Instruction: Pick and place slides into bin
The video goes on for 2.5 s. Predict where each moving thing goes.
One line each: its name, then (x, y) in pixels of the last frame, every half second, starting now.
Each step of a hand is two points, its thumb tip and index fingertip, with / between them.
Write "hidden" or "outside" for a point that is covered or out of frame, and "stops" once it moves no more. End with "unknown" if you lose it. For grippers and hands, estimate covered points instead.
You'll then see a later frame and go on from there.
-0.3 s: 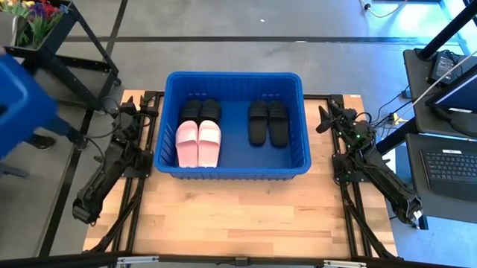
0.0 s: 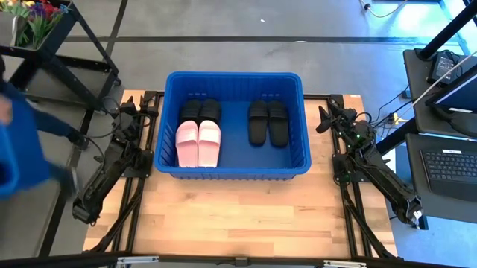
human hand: outside outside outside outside (457, 232)/(446, 228) (441, 189)/(430, 185)

